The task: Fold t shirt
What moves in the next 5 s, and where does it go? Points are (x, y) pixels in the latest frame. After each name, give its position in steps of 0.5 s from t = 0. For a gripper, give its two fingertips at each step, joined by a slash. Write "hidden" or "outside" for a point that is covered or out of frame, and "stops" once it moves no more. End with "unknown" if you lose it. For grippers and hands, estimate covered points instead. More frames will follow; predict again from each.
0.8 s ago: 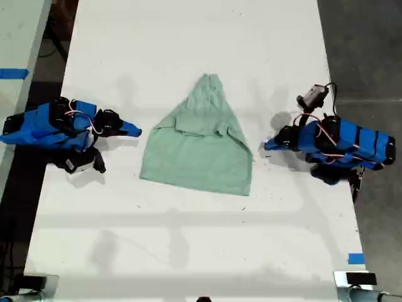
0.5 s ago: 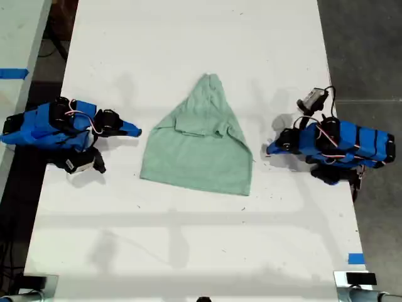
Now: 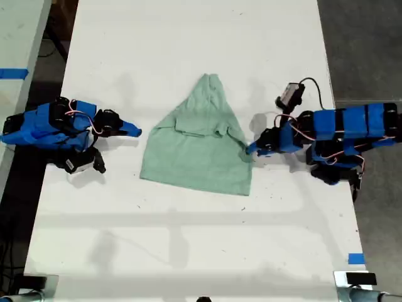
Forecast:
robot's right gripper: (255, 150)/(262, 153) (248, 156)/(250, 156) (252, 145)/(253, 146) (214, 153)/(218, 153) (235, 146)/(248, 146) (262, 149)/(263, 149) (266, 150)/(266, 150) (270, 152)/(270, 152) (267, 153)/(267, 153) stops

